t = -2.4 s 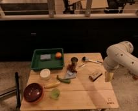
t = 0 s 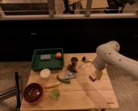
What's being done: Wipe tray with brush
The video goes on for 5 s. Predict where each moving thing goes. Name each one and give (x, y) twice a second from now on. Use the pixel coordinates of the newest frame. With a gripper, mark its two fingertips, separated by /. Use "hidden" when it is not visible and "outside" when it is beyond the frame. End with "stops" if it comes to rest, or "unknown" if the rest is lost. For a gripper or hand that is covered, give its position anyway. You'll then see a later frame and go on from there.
robot's right gripper: (97, 78)/(93, 63) (93, 78)/(88, 64) (91, 79)/(86, 65) (92, 75)/(88, 61) (91, 71)/(91, 58) (90, 68)/(91, 56) (91, 66)/(93, 54) (92, 63)/(94, 52) (92, 62)/(95, 51) (92, 63)/(95, 52) (93, 63)/(96, 53)

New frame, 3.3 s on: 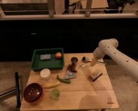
robot's right gripper: (92, 64)/(94, 53) (92, 62)/(95, 51) (92, 63)/(95, 52) (93, 63)/(96, 53) (92, 61)/(96, 52) (94, 58)/(97, 51) (97, 54)/(98, 52) (97, 53)/(98, 51) (97, 59)/(100, 51) (97, 62)/(100, 52) (96, 63)/(99, 54)

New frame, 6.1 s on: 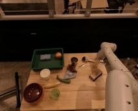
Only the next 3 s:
white dish brush with dark bristles: (93, 61) (93, 60) (93, 59) (93, 59) (93, 59) (93, 58) (93, 57)
robot's right gripper: (95, 65)/(98, 56) (96, 64)/(98, 58) (97, 61)/(97, 60) (97, 61)/(97, 60) (97, 60)/(97, 60) (96, 59)/(96, 58) (96, 58)/(96, 57)

